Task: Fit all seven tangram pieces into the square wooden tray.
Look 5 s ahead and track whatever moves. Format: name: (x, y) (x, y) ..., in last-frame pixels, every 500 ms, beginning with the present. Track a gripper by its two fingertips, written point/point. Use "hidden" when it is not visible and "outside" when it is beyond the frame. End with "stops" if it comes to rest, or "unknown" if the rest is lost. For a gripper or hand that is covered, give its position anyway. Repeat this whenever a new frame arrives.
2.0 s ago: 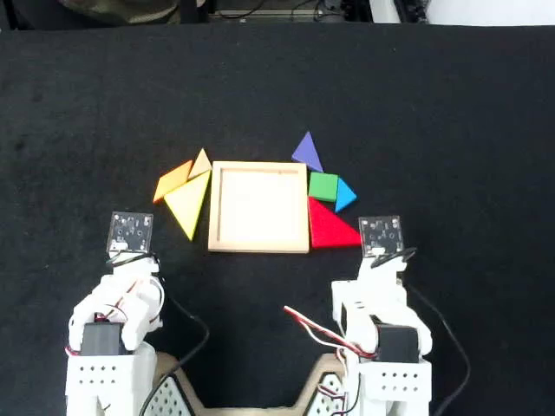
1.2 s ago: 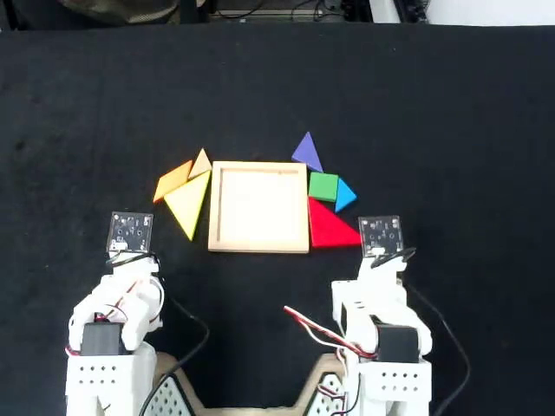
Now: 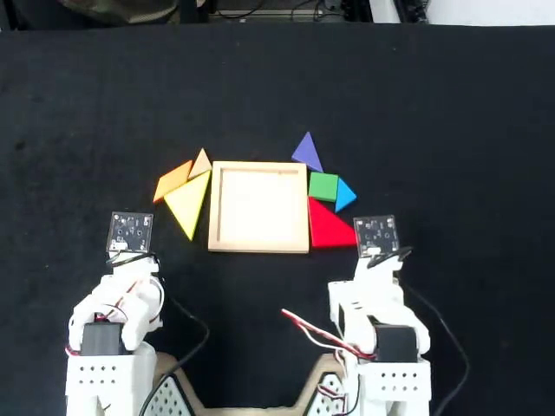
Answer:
square wooden tray: (258, 206) (258, 206) (258, 206) (258, 206) (258, 206) (258, 206) (258, 206) (257, 206) (252, 199) (249, 197) (238, 197)
large red triangle: (329, 228) (329, 228) (329, 228) (329, 228) (329, 228) (329, 228) hidden hidden (320, 226) (316, 226) (300, 232)
large yellow triangle: (189, 202) (189, 202) (189, 202) (189, 202) (189, 202) (189, 202) (189, 202) (189, 202) (187, 202) (185, 201) (173, 198)
orange parallelogram: (173, 180) (173, 180) (173, 180) (173, 180) (173, 180) (173, 180) (173, 180) (173, 180) (172, 180) (170, 179) (162, 174)
small peach triangle: (201, 165) (201, 165) (201, 165) (201, 165) (201, 165) (201, 165) (201, 165) (201, 165) (196, 162) (195, 161) (192, 157)
left gripper: (141, 273)/(137, 273) (111, 223)/(104, 224) (119, 199)/(110, 200) (155, 213)/(142, 213) (157, 220)/(136, 224) (154, 219)/(131, 226) stops
right gripper: (358, 273)/(365, 273) (342, 222)/(362, 221) (348, 209)/(382, 211) (350, 210)/(385, 202) (315, 232)/(348, 208) (314, 239)/(342, 209) (316, 244)/(343, 215) (310, 244)/(337, 215) (303, 236)/(329, 212) (300, 235)/(324, 212) (299, 229)/(320, 209)

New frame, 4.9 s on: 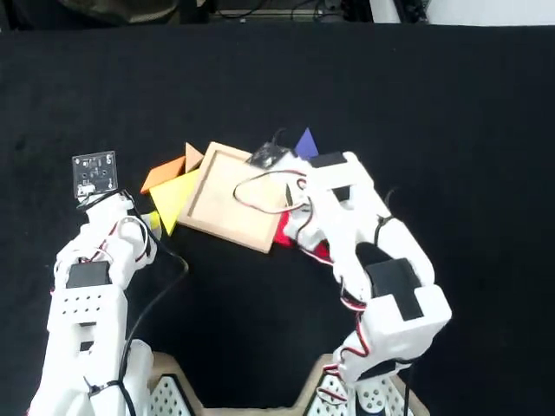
large red triangle: (299, 233) (303, 226) (304, 224) (304, 224) (304, 224) (316, 220) hidden hidden hidden (238, 192) (243, 193)
left gripper: (154, 218)/(131, 225) (154, 218)/(131, 225) (154, 218)/(131, 225) (154, 218)/(131, 225) (154, 218)/(131, 225) (154, 218)/(131, 225) (144, 216)/(123, 224) (135, 215)/(115, 223) (127, 214)/(108, 223) stops
right gripper: (297, 229)/(318, 210) (311, 228)/(331, 203) (299, 231)/(322, 206) (287, 232)/(314, 208) (288, 230)/(310, 210) (299, 224)/(321, 206) (271, 214)/(293, 196) (243, 204)/(264, 186) (221, 195)/(243, 178) (222, 189)/(248, 182) (240, 202)/(252, 184)

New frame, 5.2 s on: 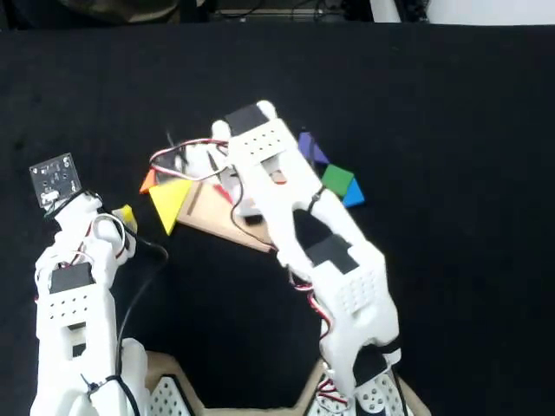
large red triangle: (245, 192) (241, 204) (238, 214) (238, 214) (237, 211) (226, 205) (223, 204) (223, 204) (221, 201) (212, 181) (212, 181)
right gripper: (251, 212)/(252, 185) (252, 215)/(247, 187) (253, 216)/(246, 188) (258, 207)/(261, 184) (255, 199)/(263, 181) (235, 198)/(243, 180) (231, 189)/(241, 172) (240, 205)/(248, 188) (238, 218)/(246, 201) (224, 198)/(235, 184) (251, 201)/(263, 186)

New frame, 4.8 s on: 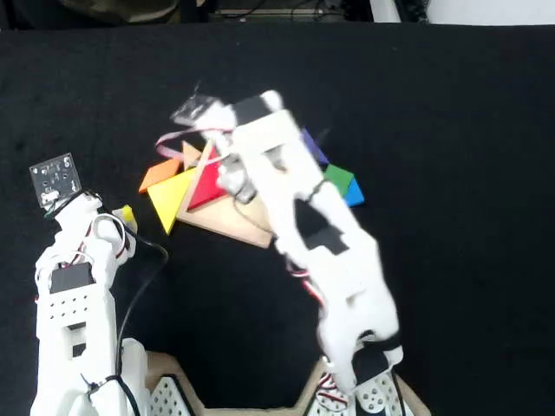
square wooden tray: (237, 193) (237, 193) (237, 193) (239, 193) (243, 195) (272, 207) (268, 214) (258, 206) stops
large red triangle: (212, 181) (212, 181) (212, 181) (215, 182) (218, 189) (245, 217) (241, 216) (231, 204) stops
left gripper: (126, 210)/(108, 219) (126, 210)/(108, 219) (126, 210)/(108, 219) (126, 210)/(108, 219) (126, 210)/(108, 219) (126, 210)/(108, 219) (126, 210)/(108, 219) (126, 210)/(108, 219) (126, 212)/(108, 221) (123, 203)/(105, 212) (130, 199)/(112, 207)
right gripper: (243, 197)/(251, 181) (265, 206)/(280, 194) (259, 205)/(281, 198) (274, 196)/(293, 190) (284, 189)/(298, 184) (312, 187)/(325, 181) (306, 203)/(320, 200) (297, 201)/(312, 201) (313, 182)/(331, 180) (319, 166)/(337, 162) (309, 172)/(327, 166)

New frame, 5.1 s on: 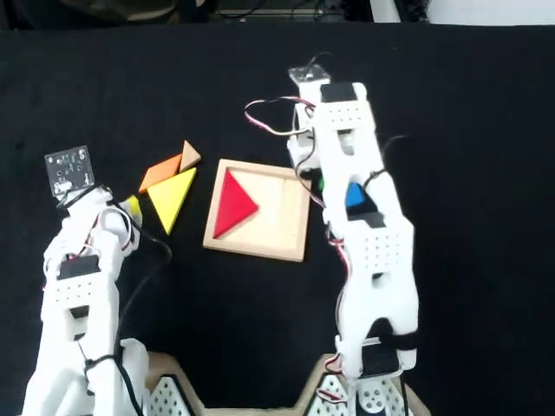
left gripper: (132, 198)/(114, 206) (120, 195)/(112, 199) (123, 194)/(112, 199) stops
right gripper: (306, 174)/(324, 168) (312, 176)/(330, 170) (305, 173)/(322, 167) (335, 157)/(351, 152) (362, 192)/(376, 183) (366, 203)/(380, 192) (357, 189)/(371, 178) (349, 176)/(362, 165) (362, 178)/(376, 168) (382, 190)/(395, 179) (364, 207)/(374, 189)

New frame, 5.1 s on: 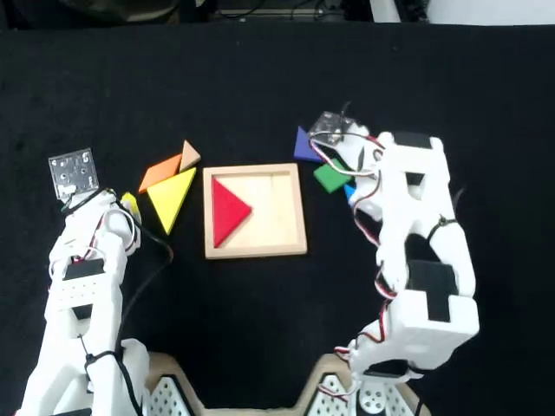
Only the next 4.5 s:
small blue triangle: (357, 198) hidden hidden hidden hidden hidden hidden hidden (232, 183) (231, 181)
right gripper: (360, 211)/(370, 192) (357, 208)/(366, 191) (354, 206)/(362, 190) (348, 189)/(355, 172) (260, 185)/(264, 168) (246, 187)/(249, 171) (233, 189)/(234, 173) (233, 187)/(235, 170) (248, 192)/(252, 174) (244, 187)/(248, 170)

